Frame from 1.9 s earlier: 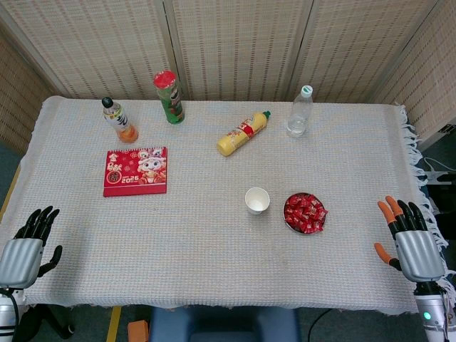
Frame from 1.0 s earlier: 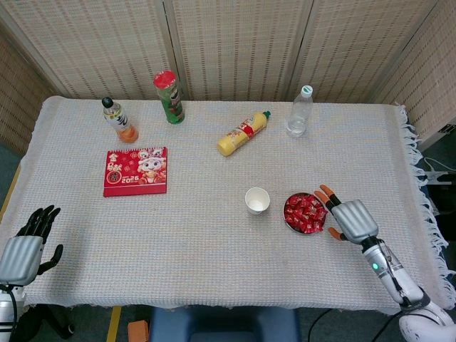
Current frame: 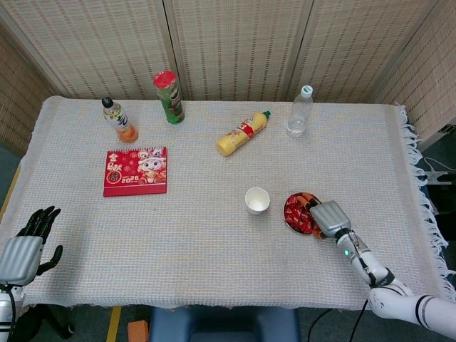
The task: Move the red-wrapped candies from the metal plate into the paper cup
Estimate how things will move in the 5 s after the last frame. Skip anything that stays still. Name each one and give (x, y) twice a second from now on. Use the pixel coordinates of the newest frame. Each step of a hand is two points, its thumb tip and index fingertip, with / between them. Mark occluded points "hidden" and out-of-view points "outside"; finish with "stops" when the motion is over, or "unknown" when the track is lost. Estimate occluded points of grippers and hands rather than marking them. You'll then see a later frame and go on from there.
red-wrapped candy: (304, 207) (303, 208) (303, 210) (304, 212) (303, 212) (302, 212) (302, 212) (302, 212) (301, 212) (299, 207) (294, 200)
red-wrapped candy: hidden (316, 200) hidden hidden hidden hidden (328, 204) (329, 204) (329, 204) hidden hidden
right robot hand: (314, 231)/(299, 197) (313, 230)/(298, 198) (313, 228)/(300, 199) (313, 227)/(305, 204) (312, 224)/(303, 206) (311, 224)/(303, 207) (311, 223)/(305, 209) (310, 223)/(304, 210) (307, 222)/(303, 210) (308, 217)/(304, 203) (301, 205)/(296, 192)

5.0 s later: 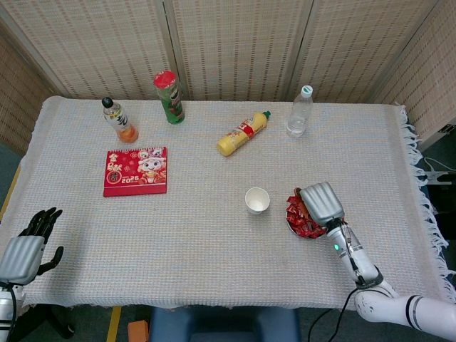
red-wrapped candy: (294, 200) (270, 197) (261, 198) (259, 199) (259, 208) stops
right robot hand: (301, 205)/(296, 192) (276, 201)/(271, 188) (267, 202)/(261, 190) (265, 201)/(259, 190) (264, 201)/(257, 185) (261, 199)/(252, 178) (254, 199)/(240, 169) (256, 200)/(242, 170) (286, 211)/(269, 180) (306, 223)/(288, 193) (308, 230)/(291, 205)

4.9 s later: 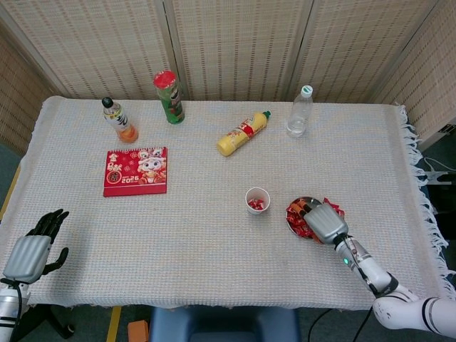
red-wrapped candy: (293, 216) (293, 216) (293, 217) (294, 219) (294, 219) (293, 218) (294, 217) (292, 213) (280, 202) (261, 198) (256, 199)
right robot hand: (309, 231)/(291, 204) (305, 229)/(291, 206) (303, 227)/(293, 209) (302, 227)/(296, 212) (301, 227)/(297, 214) (300, 226)/(297, 214) (299, 225)/(295, 213) (298, 219)/(295, 206) (287, 208)/(280, 192) (266, 204)/(259, 187) (262, 204)/(255, 187)

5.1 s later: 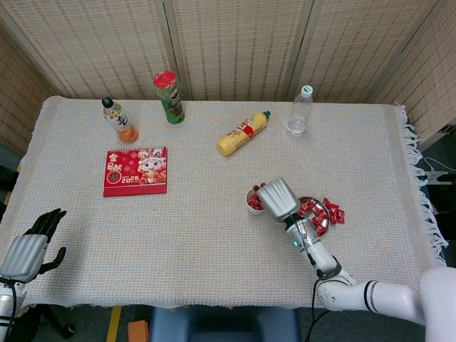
left robot hand: (63, 248)/(66, 212) (64, 248)/(66, 212) (64, 248)/(66, 212) (64, 248)/(66, 212) (67, 249)/(69, 213) (70, 251)/(74, 215) stops
right robot hand: (262, 204)/(255, 187) (266, 204)/(259, 187) (263, 204)/(255, 185) (260, 204)/(245, 177) (296, 209)/(280, 178) (330, 218)/(314, 183) (347, 226)/(335, 197) (342, 227)/(334, 205) (334, 226)/(329, 209) (335, 224)/(329, 207) (337, 224)/(331, 205)

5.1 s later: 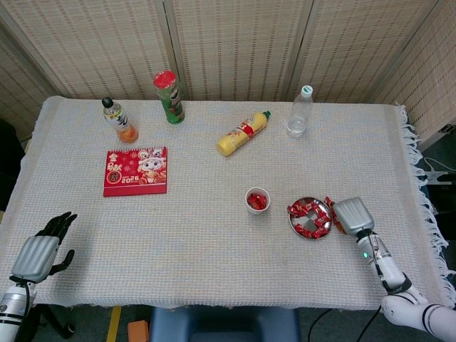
red-wrapped candy: (336, 215) (333, 210) (332, 205) (284, 197) (260, 199) stops
right robot hand: (337, 224)/(331, 205) (337, 221)/(331, 204) (335, 215)/(330, 198) (283, 202)/(280, 185) (256, 203)/(250, 185) (281, 202)/(271, 180) (328, 202)/(323, 186) (336, 207)/(331, 188) (330, 204)/(327, 192) stops

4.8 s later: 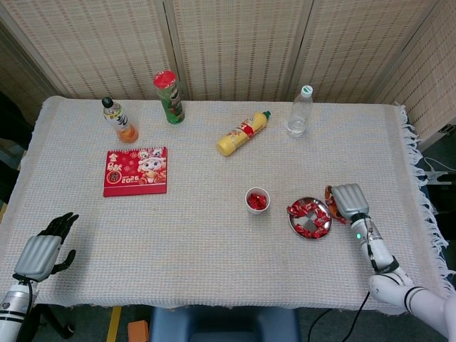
red-wrapped candy: (331, 204) (332, 203) (334, 204) (337, 204) (340, 202) (341, 203) (334, 200) (291, 196) (259, 196) (254, 197) (254, 197)
right robot hand: (330, 204)/(327, 194) (333, 205)/(330, 195) (333, 205)/(331, 196) (337, 205)/(335, 195) (343, 205)/(340, 194) (344, 206)/(342, 195) (337, 204)/(335, 193) (294, 200)/(292, 189) (261, 201)/(258, 189) (260, 203)/(254, 184) (283, 199)/(276, 177)

